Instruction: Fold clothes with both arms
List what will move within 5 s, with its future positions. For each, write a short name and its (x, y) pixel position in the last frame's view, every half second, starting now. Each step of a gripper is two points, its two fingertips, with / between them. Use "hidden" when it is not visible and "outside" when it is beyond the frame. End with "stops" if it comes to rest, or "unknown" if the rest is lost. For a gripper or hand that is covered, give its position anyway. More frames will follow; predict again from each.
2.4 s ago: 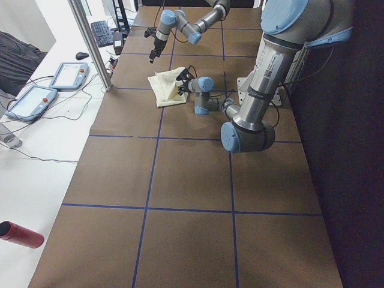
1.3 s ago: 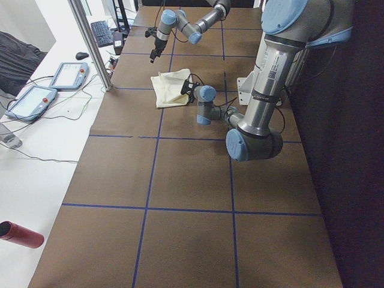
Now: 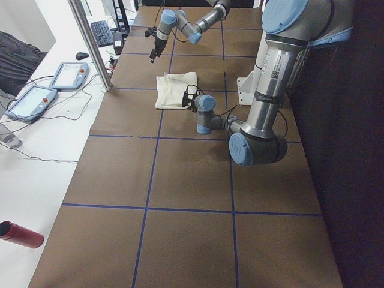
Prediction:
robot's left gripper: (193, 101)/(193, 101) (192, 102)/(192, 102) (187, 107)/(189, 98) (183, 101)/(185, 87) (182, 95)/(183, 81) (185, 100)/(186, 86) (188, 103)/(188, 89) (187, 99)/(188, 85) (180, 91)/(181, 77) (170, 97)/(175, 84) (156, 128)/(166, 116)
robot's right gripper: (152, 63)/(158, 57) (152, 63)/(158, 57) (152, 62)/(158, 57) (152, 62)/(158, 57) (152, 62)/(158, 56) (152, 62)/(158, 56) (152, 62)/(158, 56) (152, 61)/(158, 56) (153, 53)/(157, 47) (156, 36)/(157, 28) (164, 17)/(162, 10)

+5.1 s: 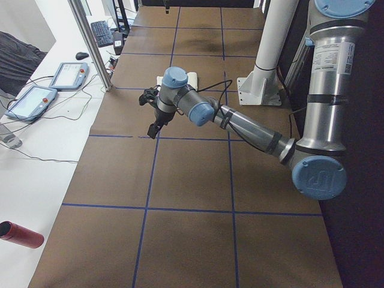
robot's left gripper: (153, 136)/(165, 124) (152, 174)/(165, 158) (167, 208)/(176, 188) (171, 212)/(177, 190) (169, 209)/(176, 188) (170, 211)/(177, 189) (172, 213)/(178, 192) stops
robot's right gripper: (167, 14)/(165, 8) (181, 9)/(180, 3) (191, 4)/outside stops

